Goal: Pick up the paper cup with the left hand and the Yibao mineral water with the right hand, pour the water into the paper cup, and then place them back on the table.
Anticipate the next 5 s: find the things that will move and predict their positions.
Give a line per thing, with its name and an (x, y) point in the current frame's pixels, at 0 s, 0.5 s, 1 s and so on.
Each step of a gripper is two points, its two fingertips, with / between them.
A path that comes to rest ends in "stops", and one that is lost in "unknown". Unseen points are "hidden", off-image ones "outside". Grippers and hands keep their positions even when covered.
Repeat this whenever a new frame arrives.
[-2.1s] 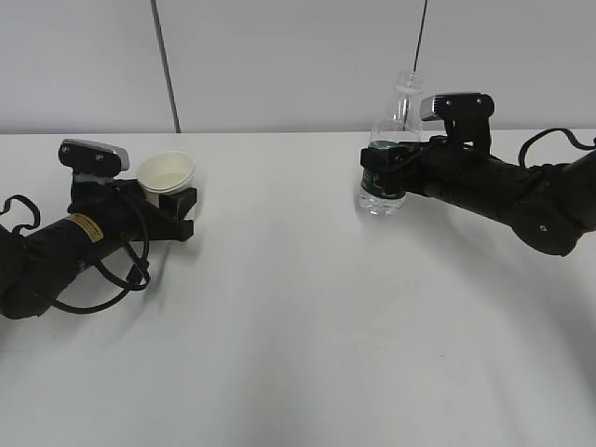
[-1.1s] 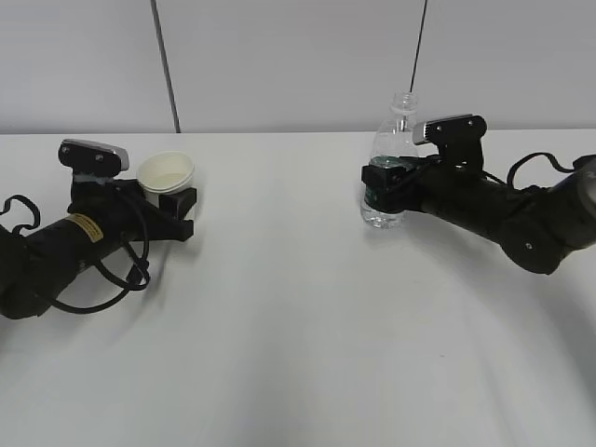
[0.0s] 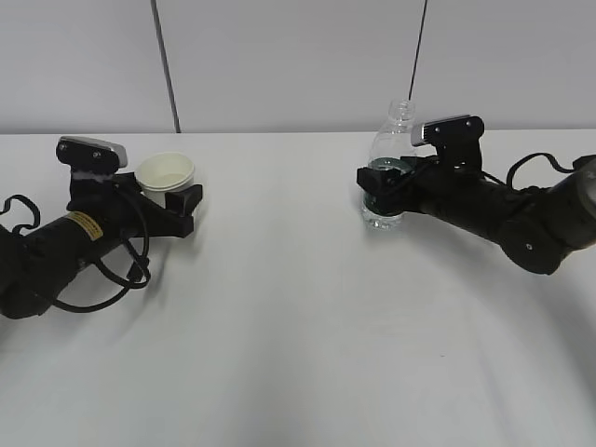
robot's left gripper: (160, 181)/(195, 191) (155, 179)/(193, 188) (155, 172)/(192, 181) (151, 154)/(189, 164) (147, 138)/(186, 147) (140, 120)/(181, 129) (120, 83)/(163, 90) (111, 60)/(154, 66) (80, 41)/(126, 44) (40, 69)/(91, 70) (7, 91)/(61, 93)
robot's right gripper: (366, 176)/(401, 166) (365, 179)/(401, 168) (366, 162)/(403, 152) (369, 150)/(406, 140) (373, 122)/(412, 112) (378, 96)/(417, 85) (396, 69)/(438, 60) (438, 39)/(484, 33) (495, 5)/(549, 1) (504, 41)/(563, 38) (498, 22)/(557, 23)

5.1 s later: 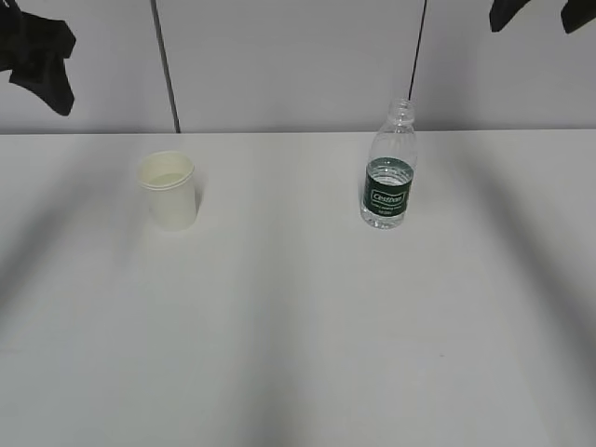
robot's left gripper: (2, 102)/(57, 103) outside/(47, 123) outside outside outside outside stops
robot's right gripper: (505, 22)/(566, 22) (553, 40)/outside (592, 104)/outside outside outside outside stops

